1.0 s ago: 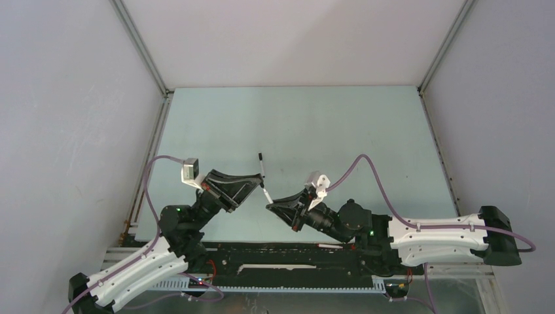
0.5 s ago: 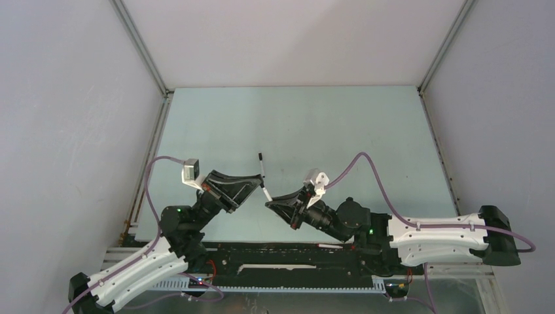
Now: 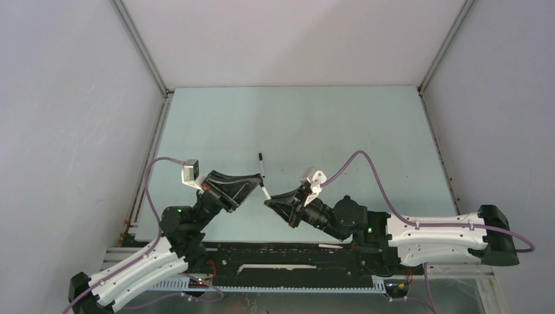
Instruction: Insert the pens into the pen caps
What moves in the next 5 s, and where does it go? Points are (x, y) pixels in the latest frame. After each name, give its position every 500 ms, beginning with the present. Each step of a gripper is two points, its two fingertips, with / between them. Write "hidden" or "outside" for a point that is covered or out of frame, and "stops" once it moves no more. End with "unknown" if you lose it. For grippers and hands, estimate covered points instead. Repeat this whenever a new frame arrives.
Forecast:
white pen: (267, 195) (269, 192) (268, 186) hidden hidden (272, 179) (270, 188) (272, 192) (280, 180) hidden (280, 180)
black pen cap: (261, 181) (261, 179) (260, 173) hidden hidden (263, 167) (259, 176) (261, 180) (271, 167) hidden (271, 167)
robot's left gripper: (260, 177)/(260, 177) (260, 174)/(260, 174) (260, 170)/(260, 170) (259, 163)/(259, 163) (259, 156)/(259, 156) (262, 161)/(262, 161) (259, 175)/(259, 175) (261, 178)/(261, 178) (272, 165)/(272, 165) stops
robot's right gripper: (266, 199)/(266, 199) (268, 195)/(268, 194) (269, 188)/(269, 188) (271, 179)/(271, 179) (271, 171)/(272, 170) (273, 177)/(274, 176) (267, 193)/(267, 193) (271, 194)/(271, 194) (280, 182)/(281, 181) (284, 177)/(285, 177) (281, 183)/(281, 182)

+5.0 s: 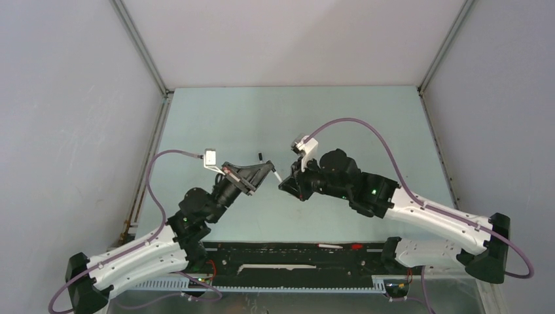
white pen: (280, 180) (273, 184) (271, 190) (278, 167) (299, 160) (308, 157) hidden hidden (308, 158) stops
black pen cap: (271, 167) (269, 167) (264, 175) (274, 151) (297, 144) (307, 143) (311, 143) hidden hidden hidden hidden
robot's left gripper: (272, 166)/(272, 166) (270, 166)/(270, 166) (263, 172)/(263, 173) (258, 184)/(270, 191) (216, 188)/(236, 179) (187, 191)/(207, 183) (173, 188)/(196, 182) stops
robot's right gripper: (280, 183)/(280, 183) (269, 189)/(270, 189) (269, 193)/(269, 193) (276, 172)/(276, 172) (298, 165)/(298, 165) (307, 164)/(307, 163) (308, 158)/(309, 158) (310, 162)/(310, 162) (305, 162)/(309, 162) (298, 157)/(319, 160) (305, 144)/(333, 142)

